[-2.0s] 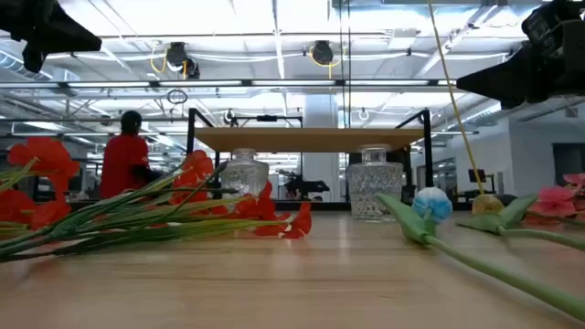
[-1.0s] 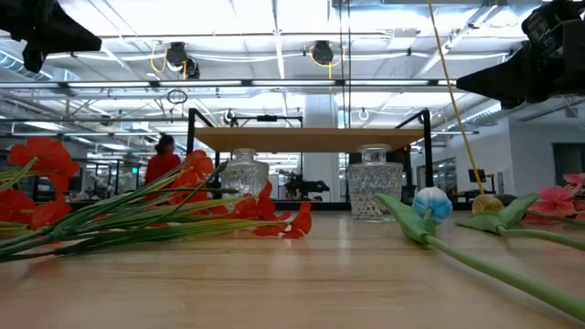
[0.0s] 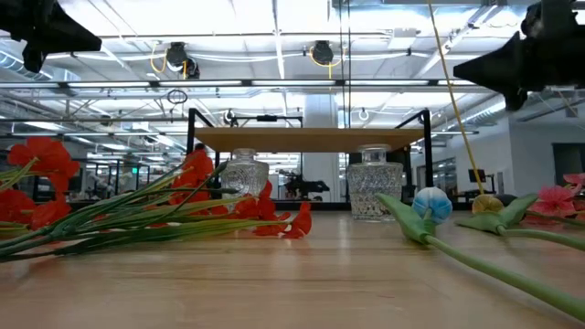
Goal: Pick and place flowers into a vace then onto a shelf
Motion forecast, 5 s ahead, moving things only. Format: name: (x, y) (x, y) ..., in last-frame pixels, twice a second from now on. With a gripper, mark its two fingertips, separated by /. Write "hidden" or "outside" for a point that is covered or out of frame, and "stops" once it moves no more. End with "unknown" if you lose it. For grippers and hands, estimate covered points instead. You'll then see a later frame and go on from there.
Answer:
robot's right gripper: (456, 81)/(456, 82) (434, 43)/(434, 44) outside outside (440, 79)/(441, 79) (533, 110)/(550, 115) outside outside outside outside outside

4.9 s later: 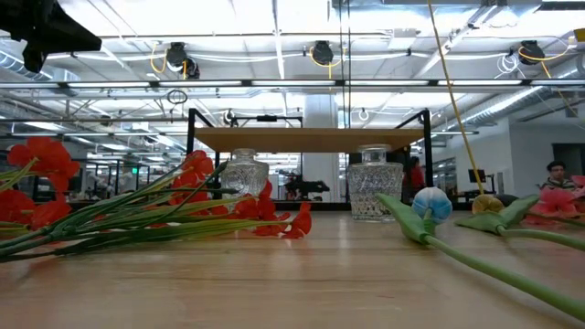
pink flower bunch: (572, 205) (569, 206) (516, 184) (434, 113) (380, 68) (338, 27) (336, 35) (338, 34) (349, 37) (352, 48) (364, 73)
yellow-orange tulip: (523, 224) (522, 224) (508, 222) (505, 222) (501, 221) stops
dark purple tulip: (545, 214) (545, 215) (523, 220) (512, 220) (507, 220) stops
robot's right gripper: outside outside outside (496, 113)/(496, 113) (396, 62)/(396, 62) (354, 57)/(354, 57) (351, 67)/(351, 67) (354, 61)/(354, 61) (363, 61)/(363, 61) (368, 75)/(368, 75) (378, 97)/(379, 97)

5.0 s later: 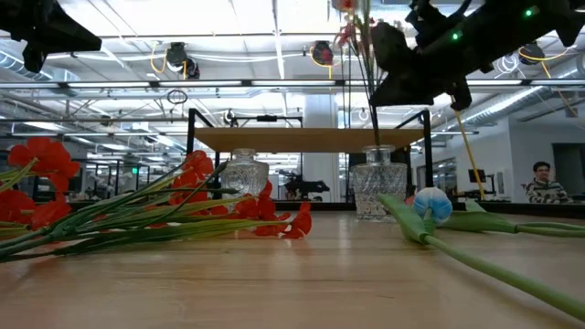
pink flower bunch: (364, 73) (359, 82) (354, 91) (345, 90) (335, 83) (324, 75) stops
robot's right gripper: (378, 97)/(379, 97) (377, 98)/(384, 100) (364, 114)/(375, 120) (351, 97)/(369, 112) (352, 76)/(368, 96) (360, 66)/(376, 90) (374, 62)/(392, 83) (382, 42)/(396, 68) outside/(396, 16) (452, 55)/(461, 81) (511, 107)/(522, 134)

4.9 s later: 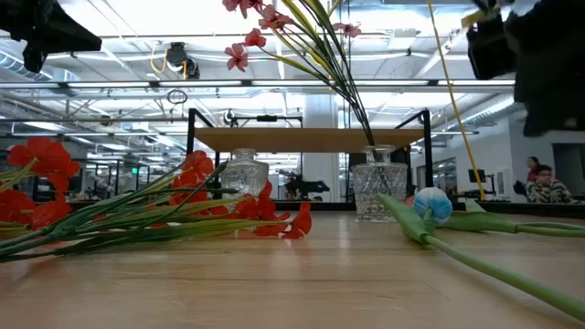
pink flower bunch: (322, 73) (322, 73) (322, 73) (321, 73) (320, 71) (319, 70) (322, 69) (328, 67) (334, 66) stops
yellow-orange tulip: (498, 221) (499, 221) (500, 221) (496, 214) (485, 195) (475, 176) (448, 141) (409, 96) (378, 61) (374, 67) (370, 72)
large cut-glass vase: (379, 186) (379, 186) (379, 186) (376, 186) (368, 186) (361, 186) (356, 186) stops
robot's right gripper: (513, 93)/(522, 121) (477, 160)/(494, 178) (478, 195)/(497, 204) (496, 196)/(515, 200) (504, 233)/(521, 234) (486, 203)/(486, 204) (431, 101)/(431, 101) (404, 57)/(404, 57) (383, 43)/(383, 43) (381, 45)/(381, 45) (376, 43)/(376, 43)

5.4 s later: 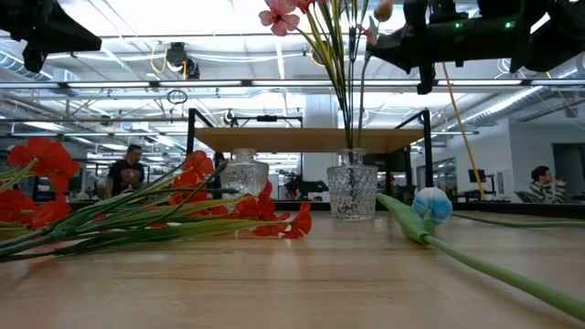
pink flower bunch: (334, 66) (334, 66) (330, 67) (321, 71) (314, 77) (310, 79) stops
yellow-orange tulip: (367, 73) (359, 86) (353, 100) (354, 110) (360, 113) (360, 118) (355, 121) stops
large cut-glass vase: (352, 186) (353, 186) (356, 186) (367, 185) (382, 185) stops
robot's right gripper: (373, 46)/(373, 46) (370, 60)/(370, 60) (357, 83)/(357, 83) (356, 95)/(356, 95) (357, 91)/(357, 93) (365, 78)/(370, 85) (372, 60)/(377, 74) (393, 33)/(396, 53) (410, 79)/(422, 96) (432, 157)/(449, 165) (438, 193)/(456, 197)

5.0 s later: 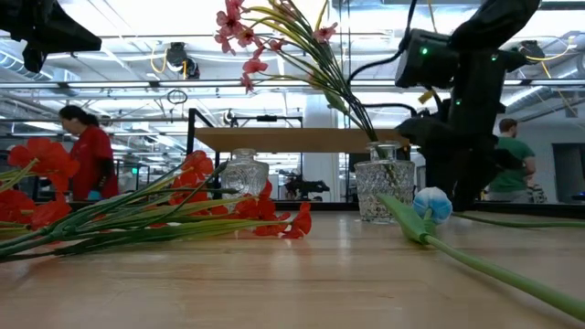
pink flower bunch: (309, 79) (303, 77) (302, 77) (302, 77) (302, 77) (302, 77) (302, 77) (326, 74) (322, 84) (322, 89) (366, 66)
yellow-orange tulip: (353, 122) (348, 122) (347, 122) (347, 122) (347, 122) (347, 122) (347, 122) (362, 114) (362, 121) (364, 124) (395, 99)
dark purple tulip: (505, 220) (503, 221) (495, 194) (442, 124) (394, 66) (378, 55) (364, 68) (367, 87) (371, 92) (378, 91) (402, 80)
large cut-glass vase: (385, 185) (378, 185) (377, 185) (377, 185) (377, 185) (377, 185) (377, 185) (412, 180) (420, 177) (422, 177) (441, 181)
robot's right gripper: (438, 193)/(456, 197) (442, 205)/(450, 207) (451, 191)/(451, 191) (403, 98)/(403, 98) (381, 8)/(381, 8) (376, 3)/(376, 3) (358, 29)/(358, 29) (351, 63)/(351, 63) (354, 58)/(354, 58) (360, 45)/(360, 45) (376, 33)/(376, 33)

